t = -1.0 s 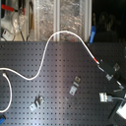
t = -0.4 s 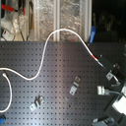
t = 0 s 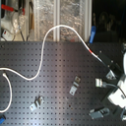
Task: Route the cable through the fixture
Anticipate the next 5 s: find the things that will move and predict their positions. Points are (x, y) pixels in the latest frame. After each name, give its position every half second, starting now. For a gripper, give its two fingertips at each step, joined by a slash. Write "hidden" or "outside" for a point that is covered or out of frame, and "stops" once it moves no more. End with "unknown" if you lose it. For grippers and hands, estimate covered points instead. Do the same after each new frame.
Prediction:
white cable with red band: (42, 54) (42, 53) (41, 52) (40, 51) (39, 50) (38, 49) (38, 49) (38, 50) (39, 51) stops
robot gripper: (114, 80)/(117, 78) (113, 75)/(115, 73) (109, 67)/(111, 65) (106, 58)/(108, 56) (100, 53)/(101, 51) (93, 49)/(94, 47) (91, 48)/(92, 45) (97, 50)/(98, 47) (104, 52)/(106, 49) (108, 57)/(110, 55) (111, 66)/(113, 64)

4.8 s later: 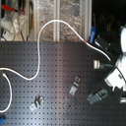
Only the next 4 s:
robot gripper: (110, 62)/(113, 60) (111, 70)/(114, 68) (110, 69)/(112, 67) (109, 68)/(111, 66) (109, 68)/(111, 66) (110, 69)/(112, 67) (109, 71)/(111, 69) (108, 70)/(111, 68) (106, 67)/(108, 65)

